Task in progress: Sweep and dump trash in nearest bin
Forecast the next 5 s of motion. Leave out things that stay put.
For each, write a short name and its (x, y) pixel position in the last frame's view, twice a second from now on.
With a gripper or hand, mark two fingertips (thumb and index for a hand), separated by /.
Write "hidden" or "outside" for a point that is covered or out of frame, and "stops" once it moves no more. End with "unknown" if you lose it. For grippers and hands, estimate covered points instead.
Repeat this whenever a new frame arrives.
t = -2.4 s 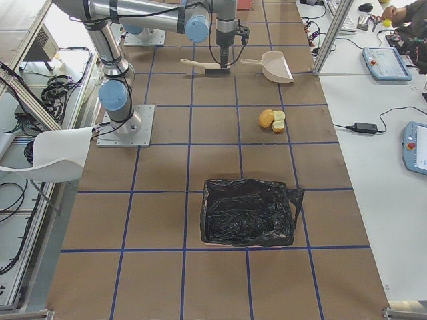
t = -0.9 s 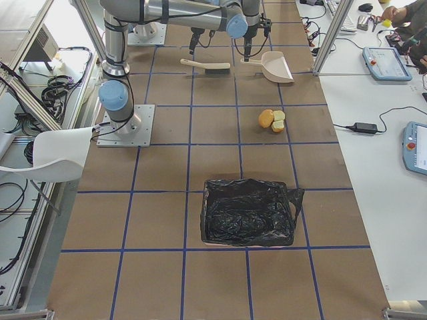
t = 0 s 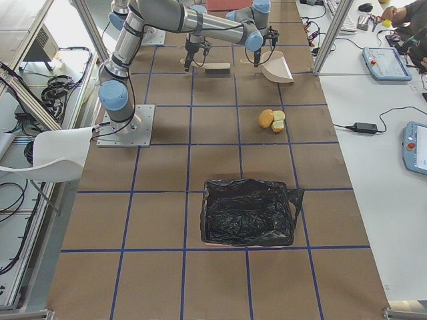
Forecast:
cream hand brush with dark bristles: (209, 67) (209, 67) (210, 68) (211, 69) hidden hidden hidden hidden (270, 81) (270, 85) (270, 91)
beige dustpan: (274, 67) (274, 67) (276, 67) (277, 68) (272, 84) (267, 99) (263, 114) (262, 126) (261, 137) (261, 142) (263, 141)
robot's left gripper: (190, 64)/(188, 71) (191, 63)/(188, 70) (190, 66)/(189, 68) (191, 63)/(191, 65) (196, 53)/(195, 55) (210, 48)/(211, 51) (229, 57)/(231, 60) (245, 74)/(247, 76) (252, 87)/(255, 89) (248, 96)/(250, 98) (245, 100)/(247, 103)
robot's right gripper: (254, 57)/(253, 68) (252, 58)/(251, 67) (251, 59)/(251, 63) (254, 60)/(254, 64) (251, 60)/(252, 65) (243, 76)/(246, 81) (236, 109)/(241, 115) (230, 144)/(236, 149) (237, 158)/(243, 163) (242, 157)/(248, 161) (244, 155)/(250, 159)

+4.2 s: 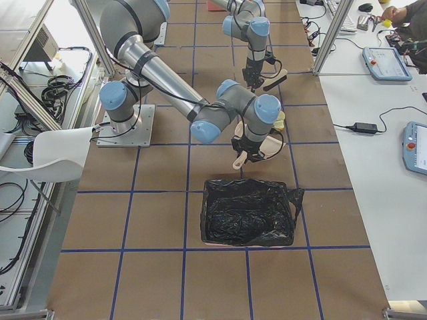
cream hand brush with dark bristles: (270, 81) (270, 87) (270, 93) (270, 98) hidden hidden hidden hidden hidden (252, 100) (244, 92)
pale yellow food chunk: (279, 115) hidden hidden hidden hidden hidden hidden (273, 144) (272, 145) (274, 144) (271, 150)
robot's left gripper: (251, 90)/(253, 92) (246, 99)/(248, 101) (245, 101)/(246, 103) (245, 104)/(246, 106) (245, 105)/(246, 108) (243, 105)/(242, 108) (239, 107)/(237, 110) (237, 110)/(234, 112) (236, 108)/(232, 110) (236, 93)/(233, 95) (221, 63)/(218, 65)
robot's right gripper: (239, 157)/(245, 162) (242, 157)/(248, 161) (245, 154)/(251, 158) (245, 155)/(251, 159) (246, 154)/(252, 158) (246, 155)/(252, 158) (246, 155)/(252, 158) (246, 155)/(252, 158) (247, 154)/(253, 158) (248, 155)/(254, 158) (256, 151)/(262, 155)

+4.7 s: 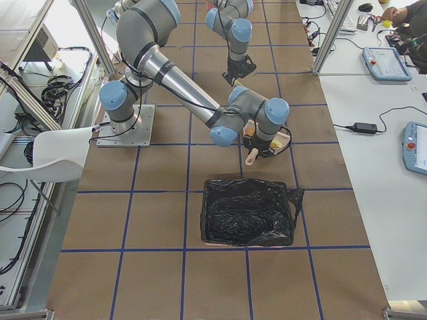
cream hand brush with dark bristles: (252, 100) (238, 86) (223, 71) (213, 62) (215, 64) stops
beige dustpan: (266, 139) (260, 148) (253, 158) (240, 170) (212, 190) (205, 191) (200, 192) (197, 192) (200, 189) (202, 186) (204, 185)
oval golden bread roll: (252, 131) (246, 137) (241, 144) (230, 154) (207, 170) (201, 172) (196, 172) (194, 172) (197, 170) (201, 167) (217, 174)
pale yellow food chunk: (275, 143) (267, 156) (259, 168) (244, 184) (213, 208) (205, 210) (198, 210) (193, 210) (195, 207) (197, 204) (200, 203)
orange-crusted bread chunk: hidden hidden hidden (232, 172) (204, 190) (197, 192) (192, 192) (189, 191) (192, 188) (195, 185) (211, 194)
robot's left gripper: (233, 78)/(231, 80) (208, 53)/(206, 56) (195, 53)/(194, 55) (193, 57)/(193, 60) (194, 61)/(194, 63) (194, 62)/(194, 65) (194, 64)/(194, 66) (194, 62)/(194, 68) (197, 58)/(197, 68) (217, 39)/(216, 48) (234, 9)/(233, 16)
robot's right gripper: (251, 153)/(257, 157) (256, 150)/(263, 154) (235, 155)/(241, 162) (192, 179)/(194, 188) (164, 187)/(164, 196) (155, 190)/(154, 200) (151, 188)/(150, 198) (151, 181)/(150, 191) (154, 177)/(152, 187) (158, 172)/(156, 182) (163, 172)/(161, 181)

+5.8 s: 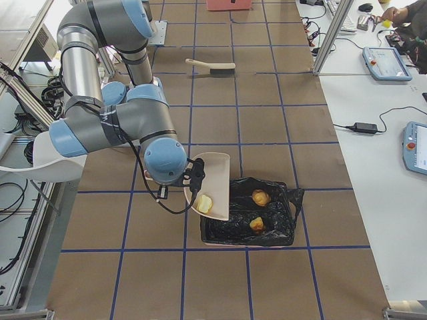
beige dustpan: (207, 185) (202, 186) (196, 187) (192, 188) (190, 190) (187, 191) (182, 193) (175, 194) (176, 191) (178, 188) (188, 177)
oval golden bread roll: (261, 197) (255, 201) (249, 204) stops
pale yellow food chunk: (204, 204) (199, 205) (194, 206) (191, 208) (190, 209) (188, 210) (183, 211) (176, 211) (195, 208) (215, 204) (230, 202)
robot's right gripper: (166, 174)/(165, 183) (166, 172)/(164, 182) (156, 174)/(155, 184) (151, 175)/(150, 186) (150, 176)/(148, 186) (149, 176)/(147, 186) (143, 176)/(141, 186) (137, 172)/(135, 182) (136, 169)/(133, 179) (138, 168)/(136, 178) (153, 157)/(151, 167)

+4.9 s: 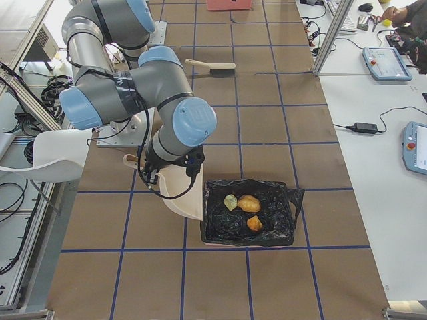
beige dustpan: (179, 186) (211, 153) (242, 120) (270, 89) (284, 70) (279, 69) (273, 68) (271, 68) stops
person's hand: (386, 19)/(382, 18) (383, 17)/(379, 17) (381, 16)/(376, 16) (383, 13)/(378, 12) (393, 8)/(389, 5) (392, 13)/(388, 10) (391, 18)/(387, 16) stops
robot's right gripper: (146, 163)/(144, 173) (176, 140)/(174, 149) (216, 104)/(215, 112) (241, 79)/(242, 85) (258, 61)/(259, 66) (257, 57)/(258, 61) (249, 60)/(250, 64) (247, 62)/(247, 66) (246, 61)/(247, 65) (248, 56)/(249, 66) (259, 52)/(260, 65)

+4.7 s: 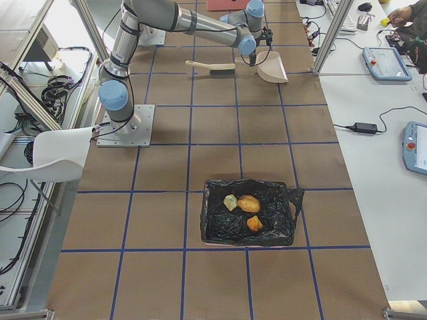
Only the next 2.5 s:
robot's right gripper: (251, 53)/(252, 65) (266, 56)/(269, 69) (268, 88)/(272, 104) (256, 118)/(260, 137) (250, 69)/(251, 85) (240, 46)/(241, 61)

